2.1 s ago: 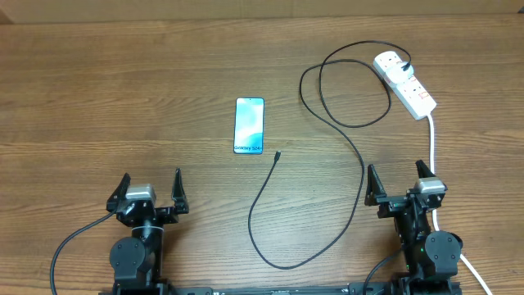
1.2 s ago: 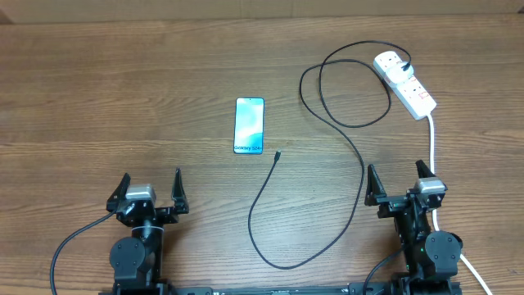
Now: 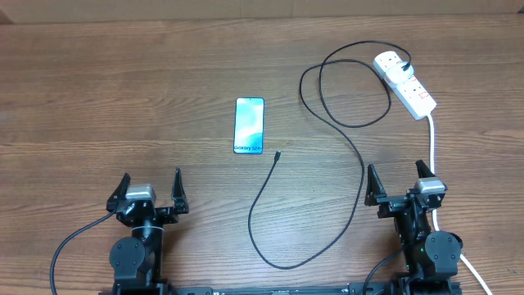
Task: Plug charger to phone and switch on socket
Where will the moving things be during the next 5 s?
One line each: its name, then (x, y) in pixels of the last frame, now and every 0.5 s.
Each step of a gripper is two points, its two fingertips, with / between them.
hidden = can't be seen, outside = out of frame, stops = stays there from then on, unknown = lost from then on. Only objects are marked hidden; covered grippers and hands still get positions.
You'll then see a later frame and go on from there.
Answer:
robot's left gripper: (131, 176)/(175, 172) (142, 171)/(186, 172) (134, 163)/(182, 185) (98, 170)/(158, 194) (134, 116)/(189, 136) (158, 115)/(208, 114) (198, 124)/(247, 122) (217, 112)/(260, 110) (228, 115)/(267, 115) (230, 118)/(267, 118) (229, 120)/(265, 120)

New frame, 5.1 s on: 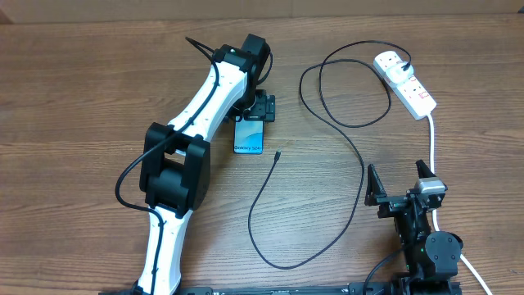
robot's left gripper: (230, 121)/(266, 120) (229, 124)/(265, 125) (230, 128)/(265, 129) (230, 128)/(265, 128) (230, 128)/(265, 128) (230, 128)/(265, 127) (230, 128)/(263, 128) (231, 128)/(260, 127) stops

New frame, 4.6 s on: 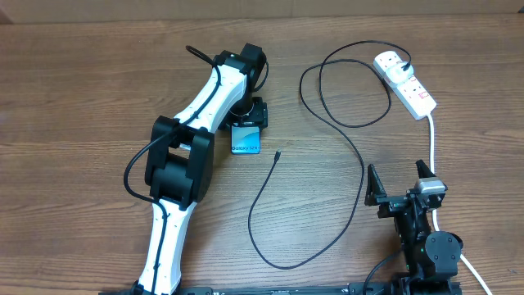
Galaxy smartphone with blue screen: (246, 126) (246, 127) (246, 134) (253, 136) (258, 127) (266, 111) (273, 97) (275, 91) (275, 89) (277, 89) (281, 91)
robot's left gripper: (232, 131)/(259, 129) (232, 131)/(259, 129) (232, 139)/(259, 136) (241, 141)/(267, 137) (245, 138)/(267, 128) (260, 122)/(273, 103) (270, 107)/(275, 83) (272, 103)/(275, 78) (273, 101)/(275, 76) (273, 101)/(275, 76) (277, 103)/(280, 79)
robot's right gripper: (371, 167)/(416, 161) (371, 167)/(416, 161) (371, 167)/(416, 161) (371, 167)/(416, 161) (371, 167)/(416, 161) (371, 167)/(416, 161) (365, 169)/(408, 159) (334, 222)/(353, 180) (349, 181)/(378, 165) (312, 168)/(349, 166) (264, 123)/(309, 124)

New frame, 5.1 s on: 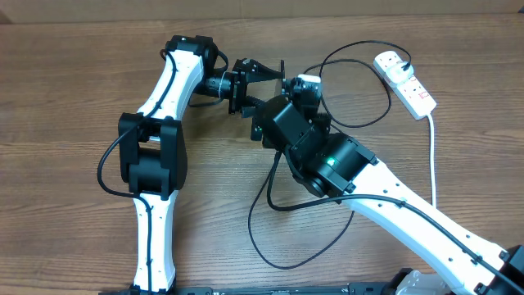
Galaxy smartphone with blue screen: (282, 91) (284, 94) (287, 96) (288, 97) (288, 97) (288, 97) (289, 97) (290, 96) (291, 95) (292, 94) (299, 95)
robot's right gripper: (263, 114)/(307, 117) (268, 109)/(302, 111) (275, 107)/(299, 109) (282, 106)/(296, 107) (284, 106)/(294, 107) (284, 107)/(293, 107) (284, 107)/(291, 108) (286, 108)/(290, 108) (289, 108)/(289, 108) (289, 106)/(289, 106) (301, 100)/(301, 100)

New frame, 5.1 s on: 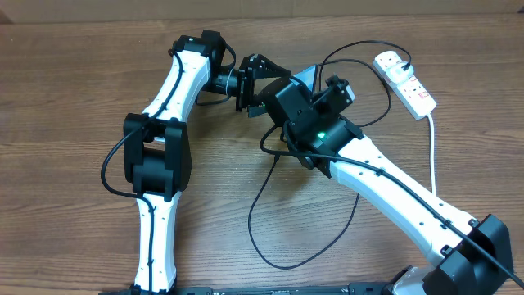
Galaxy smartphone with blue screen: (301, 95) (299, 100) hidden hidden hidden hidden hidden (282, 88) (253, 94) (201, 76) (189, 84)
robot's left gripper: (285, 104)/(289, 75) (284, 105)/(289, 74) (284, 103)/(289, 80) (284, 100)/(288, 82) (285, 97)/(287, 86) (285, 94)/(286, 89) (286, 91)/(286, 91) (277, 82)/(277, 81) (258, 89)/(258, 89) (191, 82)/(191, 82) (178, 88)/(178, 88)
robot's right gripper: (300, 101)/(300, 101) (293, 101)/(293, 101) (286, 103)/(286, 103) (288, 108)/(288, 108) (285, 105)/(285, 105) (285, 102)/(285, 104) (283, 94)/(284, 107) (301, 63)/(323, 100) (302, 112)/(347, 126) (268, 140)/(311, 146) (268, 135)/(300, 142)

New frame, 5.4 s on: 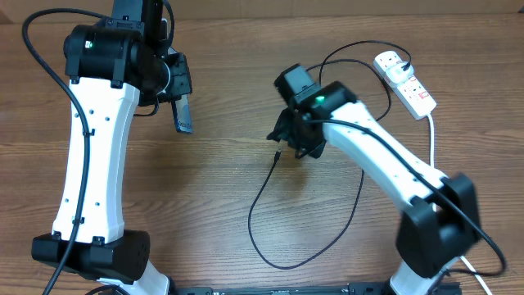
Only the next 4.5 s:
Galaxy smartphone with blue screen: (179, 90) (179, 90) (179, 90) (179, 90) (179, 90) (179, 90) (179, 90) (202, 74) (205, 48) (210, 53)
robot's left gripper: (177, 90)/(178, 90) (177, 90)/(178, 90) (177, 90)/(178, 90) (177, 90)/(178, 90) (178, 90)/(178, 90) (178, 90)/(178, 90) (178, 90)/(178, 90) (199, 76)/(199, 76) (200, 39)/(200, 39) (212, 54)/(212, 54)
robot's right gripper: (280, 141)/(304, 149) (274, 158)/(290, 163) (275, 162)/(287, 166) (271, 161)/(283, 164) (280, 161)/(288, 164) (280, 165)/(286, 167) (281, 166)/(281, 166) (282, 160)/(282, 160) (269, 145)/(269, 145) (242, 159)/(242, 159)

